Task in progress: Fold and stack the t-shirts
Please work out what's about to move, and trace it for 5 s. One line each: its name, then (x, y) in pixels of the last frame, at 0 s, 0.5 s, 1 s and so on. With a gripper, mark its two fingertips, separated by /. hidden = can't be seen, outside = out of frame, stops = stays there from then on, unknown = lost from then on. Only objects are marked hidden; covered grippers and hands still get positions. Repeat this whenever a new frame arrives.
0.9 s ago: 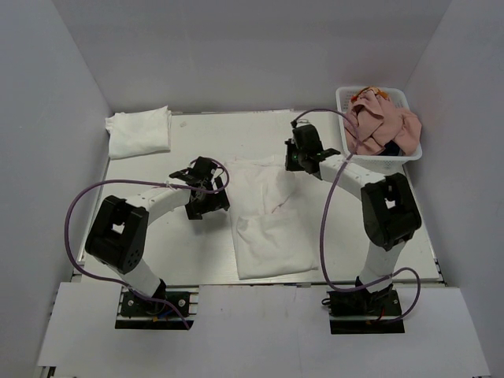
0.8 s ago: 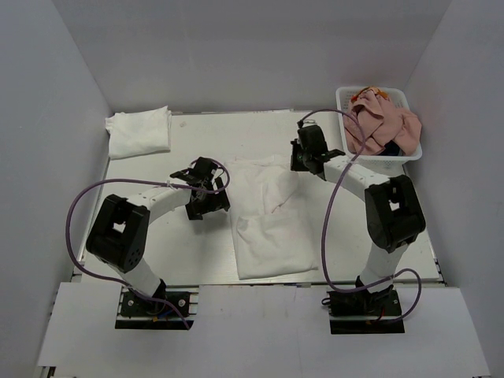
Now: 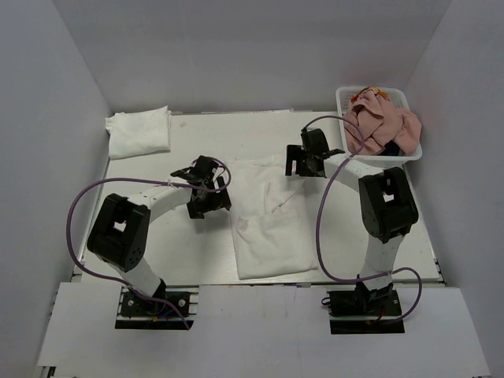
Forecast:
white t-shirt: (270, 217) (270, 217) (270, 215) (270, 211) (269, 208) (270, 197) (272, 182) (270, 172) (270, 163) (272, 158) (272, 158)
robot's left gripper: (205, 216)/(228, 209) (215, 244)/(237, 237) (225, 282)/(245, 279) (239, 280)/(245, 280) (240, 271)/(240, 271) (246, 215)/(246, 215) (231, 174)/(231, 174) (231, 154)/(231, 154) (231, 145)/(231, 145) (223, 140)/(243, 137) (223, 147)/(245, 145)
robot's right gripper: (288, 172)/(309, 173) (298, 199)/(319, 201) (303, 261)/(324, 264) (308, 264)/(313, 265) (309, 259)/(309, 259) (306, 207)/(306, 207) (307, 167)/(307, 167) (304, 148)/(304, 148) (299, 136)/(299, 136) (292, 126)/(309, 134) (292, 132)/(312, 137)

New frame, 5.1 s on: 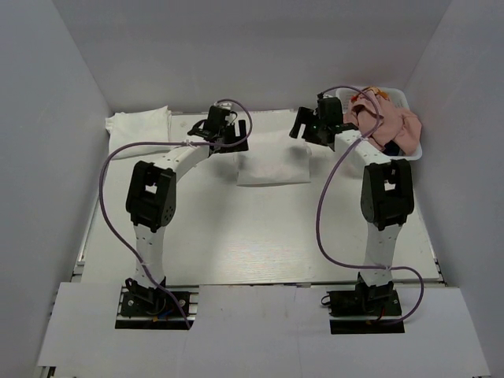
white t-shirt: (272, 158) (271, 158) (270, 158) (266, 158) (259, 158) (217, 150) (176, 132) (159, 120) (152, 123) (145, 128) (140, 129)
robot's left gripper: (224, 149)/(246, 147) (227, 156)/(245, 153) (238, 153)/(240, 153) (240, 153)/(242, 153) (228, 150)/(229, 150) (194, 127)/(195, 128) (152, 99)/(154, 99) (137, 86)/(139, 86) (120, 91)/(121, 92) (100, 114)/(116, 115) (97, 112)/(121, 109)
robot's right gripper: (291, 135)/(311, 140) (294, 152)/(294, 152) (292, 152)/(292, 152) (290, 148)/(304, 155) (302, 139)/(321, 145) (308, 145)/(328, 150) (306, 146)/(327, 150) (299, 145)/(320, 149) (295, 144)/(316, 147) (288, 144)/(309, 147) (284, 149)/(305, 149)

